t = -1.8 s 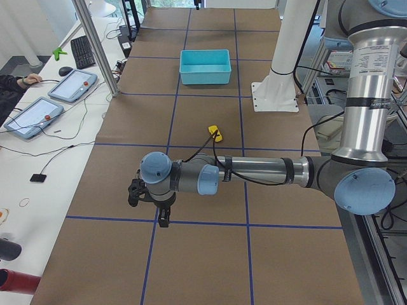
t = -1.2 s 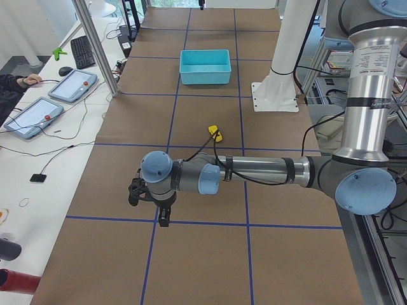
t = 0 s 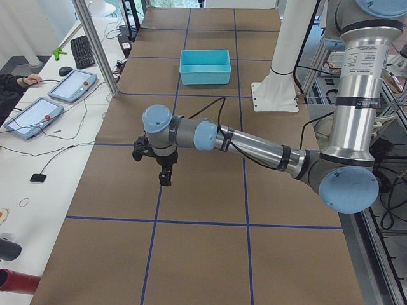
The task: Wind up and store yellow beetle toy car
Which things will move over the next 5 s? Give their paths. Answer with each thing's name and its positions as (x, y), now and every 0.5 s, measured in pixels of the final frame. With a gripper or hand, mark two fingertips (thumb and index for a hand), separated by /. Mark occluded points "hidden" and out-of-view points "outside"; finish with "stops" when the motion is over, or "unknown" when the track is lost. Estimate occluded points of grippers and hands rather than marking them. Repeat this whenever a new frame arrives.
robot's left gripper: (169, 188)/(174, 167) (165, 150)/(173, 134) (175, 121)/(188, 110) (186, 109)/(201, 102) (195, 107)/(210, 102) (203, 112)/(217, 106) (204, 116)/(218, 112) (208, 123)/(222, 119) (208, 128)/(222, 125) stops

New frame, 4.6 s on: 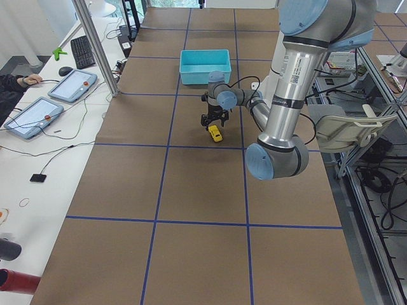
yellow beetle toy car: (215, 133) (215, 133) (215, 133) (215, 133) (215, 133) (215, 133) (214, 132) (212, 131) (210, 128) (209, 125) (209, 124)
robot's left gripper: (207, 130)/(222, 127) (207, 131)/(221, 128) (206, 131)/(221, 128) (206, 130)/(220, 127) (206, 131)/(220, 128) (206, 132)/(220, 128) (208, 132)/(216, 130) (205, 129)/(213, 127) (204, 126)/(213, 125) (204, 123)/(213, 122) (204, 121)/(212, 121)

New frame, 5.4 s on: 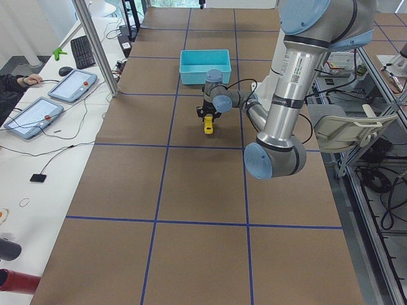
yellow beetle toy car: (209, 125) (208, 128) (208, 130) (209, 134) (211, 139) (213, 144) (212, 139) (209, 125) (206, 113) (205, 101) (203, 90)
human hand: (38, 80)/(42, 81) (38, 80)/(42, 81) (38, 80)/(42, 81) (38, 80)/(42, 81) (38, 80)/(42, 81) (38, 80)/(42, 81) (38, 80)/(42, 81) (38, 80)/(42, 81) (33, 79)/(36, 81) (22, 77)/(26, 80) (13, 76)/(16, 79)
robot's left gripper: (204, 122)/(212, 122) (203, 124)/(211, 124) (204, 127)/(212, 127) (205, 131)/(213, 131) (207, 135)/(215, 135) (208, 140)/(217, 140) (208, 146)/(217, 146) (205, 148)/(221, 148) (202, 150)/(218, 149) (199, 153)/(215, 152) (197, 153)/(213, 150)

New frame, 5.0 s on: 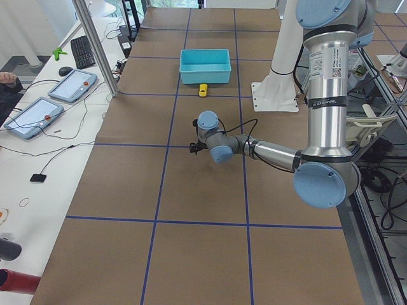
human hand: (13, 76)/(16, 79) outside outside outside outside outside outside (39, 80)/(43, 81) stops
robot's left gripper: (197, 154)/(213, 151) (190, 155)/(205, 146) (174, 161)/(184, 146) (165, 169)/(171, 151) (168, 190)/(173, 171) (171, 202)/(174, 182) (173, 208)/(176, 187) (173, 212)/(175, 190) (173, 212)/(175, 190) (176, 213)/(177, 191) (178, 215)/(179, 193)
robot's right gripper: (201, 8)/(204, 4) (199, 9)/(199, 5) (193, 18)/(190, 14) (187, 31)/(181, 26) (192, 42)/(183, 36) (205, 52)/(193, 47) (213, 67)/(200, 64) (210, 80)/(197, 78) (209, 83)/(195, 81) (209, 85)/(196, 83) (208, 87)/(195, 85)

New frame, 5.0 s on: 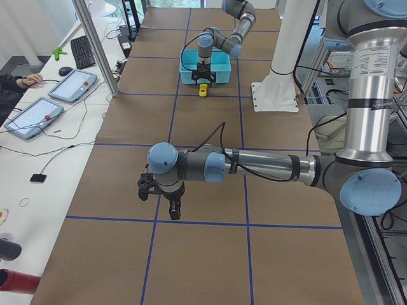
yellow beetle toy car: (203, 90) (203, 90) (203, 89) (210, 75) (209, 65) (208, 55) (209, 60) (210, 65) (212, 69) stops
human hand: (38, 80)/(42, 81) (38, 80)/(42, 81) (38, 80)/(42, 81) (38, 81)/(42, 82) (38, 81)/(42, 82) (38, 81)/(42, 82) (38, 81)/(42, 82) (38, 81)/(42, 82) (37, 80)/(41, 82) (34, 78)/(37, 81) (31, 75)/(34, 80)
robot's right gripper: (209, 86)/(195, 84) (207, 89)/(195, 87) (205, 89)/(199, 88) (212, 77)/(205, 76) (214, 61)/(207, 60) (211, 55)/(204, 55) (212, 61)/(206, 62) (214, 65)/(208, 66) (217, 64)/(206, 64) (213, 53)/(200, 53) (210, 33)/(199, 31)

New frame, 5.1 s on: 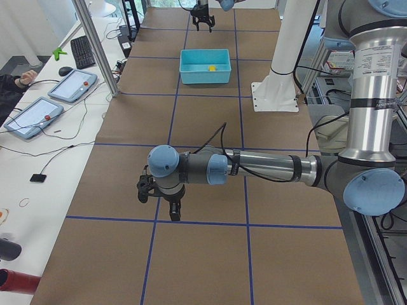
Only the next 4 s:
robot's right gripper: (210, 29)/(199, 27) (209, 15)/(202, 11) (209, 7)/(207, 2) (208, 6)/(210, 1) (208, 7)/(211, 1) (207, 6)/(210, 1) stops

